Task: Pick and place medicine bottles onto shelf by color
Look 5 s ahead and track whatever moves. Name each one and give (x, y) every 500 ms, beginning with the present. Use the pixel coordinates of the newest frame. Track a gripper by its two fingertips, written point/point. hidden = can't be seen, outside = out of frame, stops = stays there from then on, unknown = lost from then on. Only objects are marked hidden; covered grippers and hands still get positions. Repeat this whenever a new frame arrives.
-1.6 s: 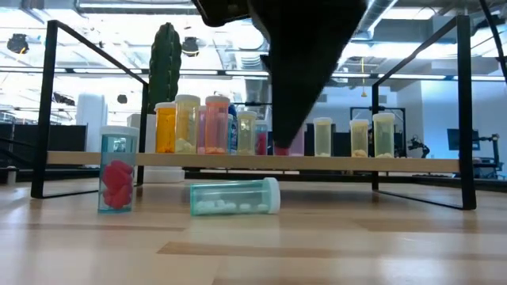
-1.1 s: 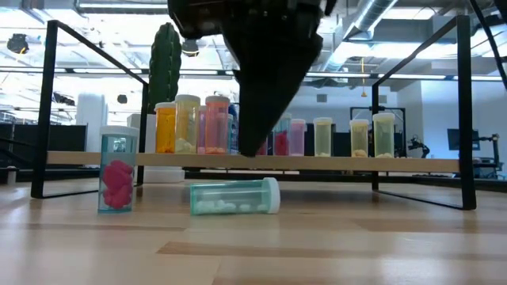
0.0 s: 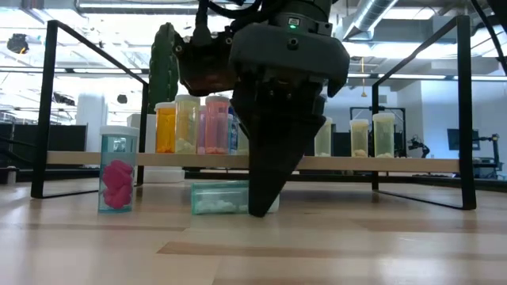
teal bottle with white pills: (235, 197) (265, 99) (295, 2) hidden hidden hidden hidden hidden hidden hidden hidden
right gripper: (257, 215)/(258, 206) (286, 126)/(286, 120) (314, 36)/(314, 35) outside outside outside outside outside outside outside outside

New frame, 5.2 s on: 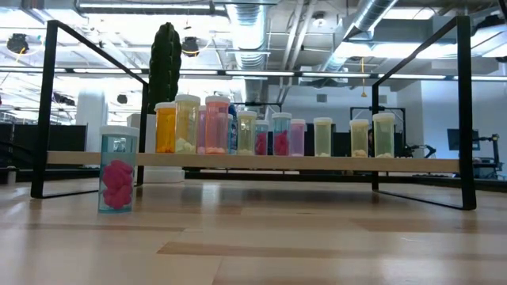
teal bottle with white pills: hidden hidden hidden hidden hidden hidden hidden hidden (345, 31) (334, 80) (318, 108)
right gripper: outside outside outside outside outside outside outside outside (349, 24)/(345, 31) (336, 74)/(333, 78) (319, 102)/(317, 105)

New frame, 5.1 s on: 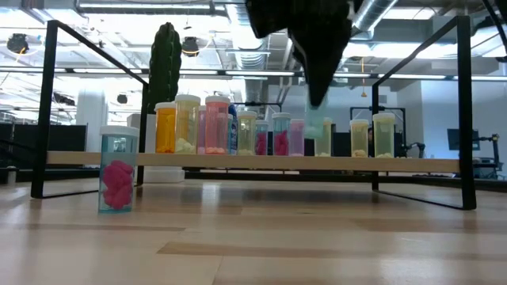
teal bottle with white pills: (315, 112) (309, 131) (299, 131) stops
blue bottle with pink pills: (117, 169) (117, 169) (117, 169) (117, 169) (117, 169) (117, 169) (117, 169) (117, 169) (118, 169) (138, 153) (217, 91)
left gripper: outside outside outside outside outside (59, 121)/(138, 90) (77, 136)/(148, 117) (93, 148)/(153, 138) (103, 146)/(145, 139) (125, 129)/(162, 124) (201, 65)/(235, 60)
right gripper: (315, 106)/(314, 108) (309, 126)/(307, 127) (299, 124)/(298, 126) outside outside outside outside (368, 7)/(362, 0) (363, 12)/(356, 0) (366, 14)/(360, 0) (377, 18)/(372, 0)

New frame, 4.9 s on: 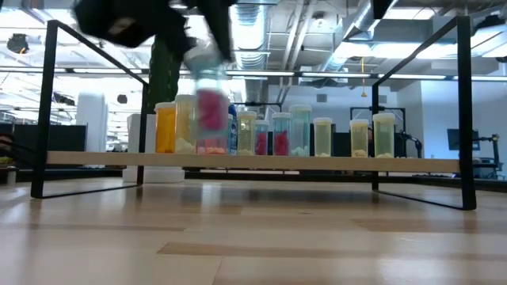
blue bottle with pink pills: (209, 91) (250, 89) (267, 91) (265, 96) (261, 101) (262, 101) (263, 101) (264, 101) (261, 102) (249, 105) (249, 114)
left gripper: (192, 63)/(227, 59) (236, 72)/(265, 63) (254, 77)/(279, 67) (253, 81)/(275, 74) (251, 83)/(272, 78) (251, 83)/(273, 78) (252, 84)/(273, 78) (253, 84)/(274, 78) (250, 84)/(269, 79) (241, 87)/(255, 81) (248, 92)/(261, 82)
right gripper: (377, 18)/(372, 0) outside outside (437, 13)/(440, 0) (463, 4)/(467, 0) (446, 0)/(453, 0) (424, 37)/(432, 31) (406, 67)/(414, 55) stops

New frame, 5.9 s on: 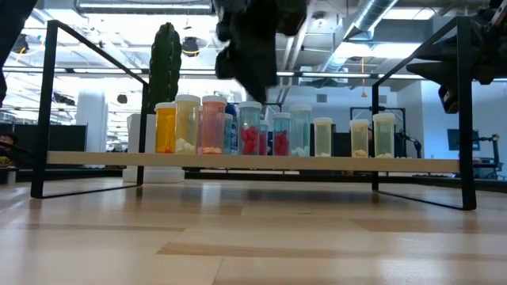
left gripper: (261, 102)/(271, 85) outside outside outside (135, 36)/(133, 19) (140, 53)/(140, 38) (139, 64)/(141, 49) (138, 73)/(141, 61) (136, 81)/(141, 71) stops

